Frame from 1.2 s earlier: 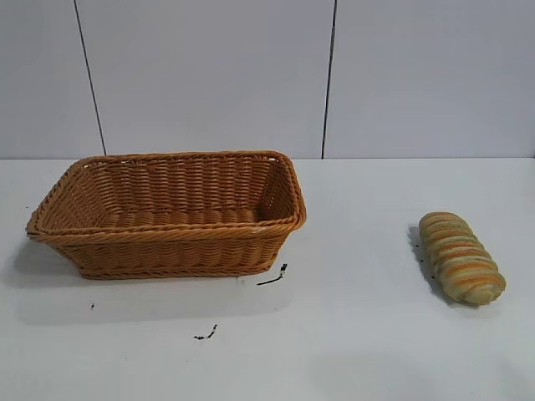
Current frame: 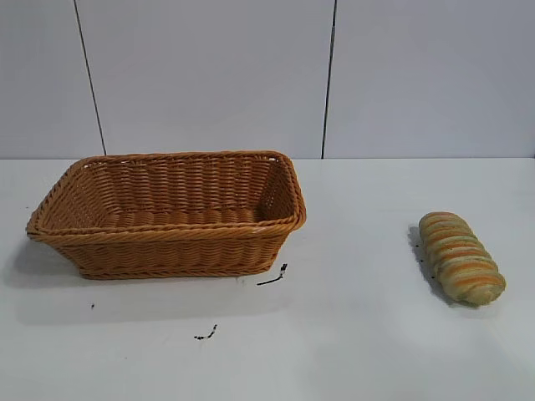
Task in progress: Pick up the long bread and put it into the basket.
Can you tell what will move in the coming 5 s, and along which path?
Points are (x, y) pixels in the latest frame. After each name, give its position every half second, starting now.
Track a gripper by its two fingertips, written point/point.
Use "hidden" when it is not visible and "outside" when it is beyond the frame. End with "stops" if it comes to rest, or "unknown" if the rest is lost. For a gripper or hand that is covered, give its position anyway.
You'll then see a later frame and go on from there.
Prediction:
long striped bread: (461, 258) (461, 258) (461, 258) (461, 258) (463, 259) (470, 237) (469, 151) (393, 83) (278, 124) (168, 166) (157, 206)
black robot gripper: outside outside (487, 197)/(533, 191) (441, 231)/(524, 225) (438, 252)/(496, 244) (450, 242)/(487, 233) (448, 160)/(484, 150) (375, 95)/(405, 83) (268, 146)/(290, 133) (166, 196)/(180, 182) (158, 220)/(177, 207)

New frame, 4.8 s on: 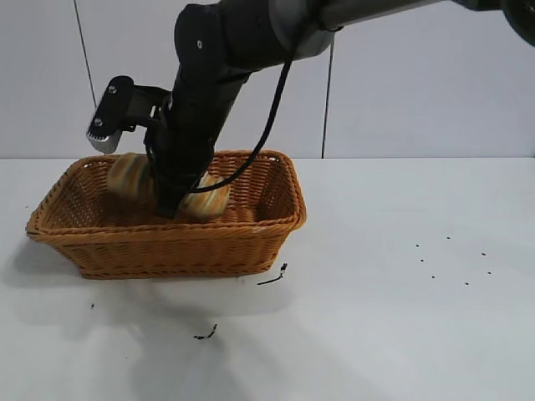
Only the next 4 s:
long striped bread: (169, 188) (148, 221) stops
black robot gripper: (166, 218)/(180, 202) (152, 210)/(179, 196) (172, 117)/(233, 88) (314, 96)/(379, 86) (408, 93)/(478, 87) (444, 67)/(510, 60) (486, 33)/(533, 28) outside outside

